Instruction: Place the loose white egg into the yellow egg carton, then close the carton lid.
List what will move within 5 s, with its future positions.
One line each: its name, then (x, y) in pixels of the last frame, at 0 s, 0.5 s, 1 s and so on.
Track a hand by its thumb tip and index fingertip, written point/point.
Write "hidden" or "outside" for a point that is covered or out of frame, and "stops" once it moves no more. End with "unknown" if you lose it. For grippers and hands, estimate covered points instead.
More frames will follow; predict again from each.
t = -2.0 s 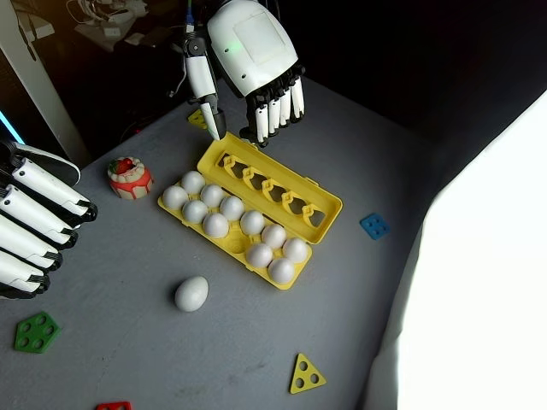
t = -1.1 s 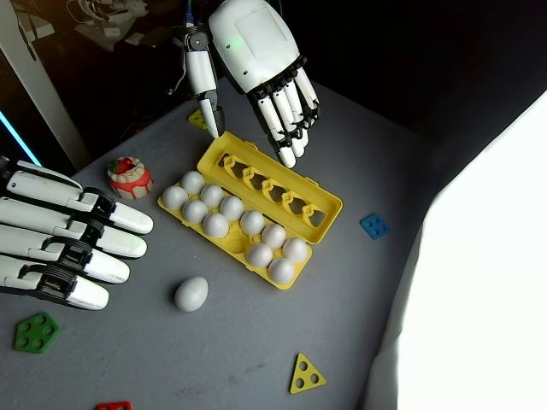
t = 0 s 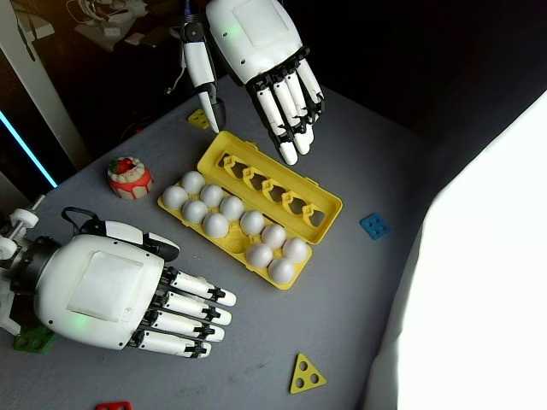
white egg: (191, 294) hidden hidden hidden hidden hidden hidden hidden hidden hidden (244, 210)
left robot hand: (179, 251)/(236, 300) (190, 259)/(234, 297) (182, 271)/(235, 304) (186, 278)/(245, 302) (191, 278)/(246, 298) (191, 279)/(244, 300) (193, 281)/(233, 297) (194, 282)/(226, 296) (204, 264)/(233, 278) (219, 234)/(249, 248) (234, 200)/(263, 217)
right robot hand: (217, 132)/(291, 164) (211, 140)/(278, 177) (206, 136)/(271, 178) (218, 135)/(283, 173) (221, 138)/(279, 178) (215, 138)/(270, 179) (214, 141)/(270, 181) (221, 141)/(281, 178) stops

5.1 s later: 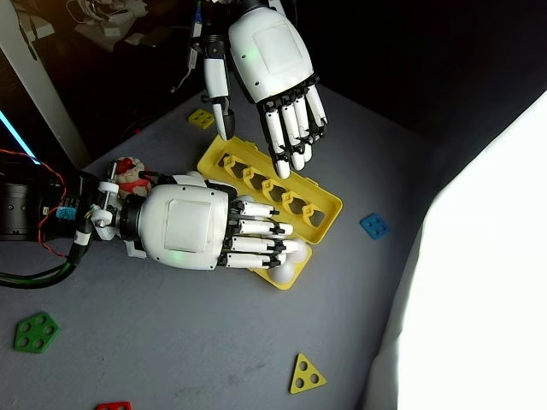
white egg: (244, 210) (252, 212) (250, 224) hidden hidden hidden (238, 240) (238, 240) (238, 240) (238, 240) (232, 245)
left robot hand: (237, 193)/(266, 211) (247, 193)/(275, 215) (245, 205)/(273, 229) (245, 199)/(284, 234) (247, 187)/(305, 237) (218, 175)/(302, 228) (74, 277)/(104, 337) (85, 240)/(121, 296) (88, 227)/(126, 279) (89, 220)/(128, 268) (90, 215)/(130, 261)
right robot hand: (226, 140)/(284, 179) (262, 139)/(320, 169) (266, 140)/(323, 170) (263, 141)/(321, 172) (261, 142)/(319, 173) (261, 141)/(317, 171) (283, 154)/(313, 171) (283, 154)/(309, 169) (277, 158)/(301, 172) (269, 163)/(292, 175) (261, 165)/(285, 180)

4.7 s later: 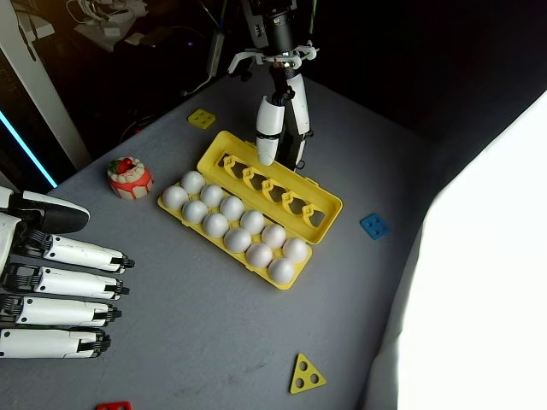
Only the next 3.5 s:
white egg: (238, 240) (229, 249) (221, 255) (220, 255) (220, 255) hidden hidden hidden
yellow egg carton: (250, 210) (245, 217) (238, 223) (232, 231) (227, 237) (224, 242) stops
left robot hand: (90, 217)/(129, 264) (91, 213)/(131, 259) (91, 210)/(132, 255) (91, 209)/(132, 253) (91, 207)/(132, 251) (91, 205)/(132, 249) (91, 205)/(132, 248) (92, 197)/(122, 248)
right robot hand: (266, 165)/(288, 177) (258, 164)/(283, 182) (247, 163)/(274, 188) (190, 157)/(225, 190) (140, 153)/(181, 193) (119, 155)/(161, 194) (110, 155)/(153, 197) (134, 155)/(176, 191)

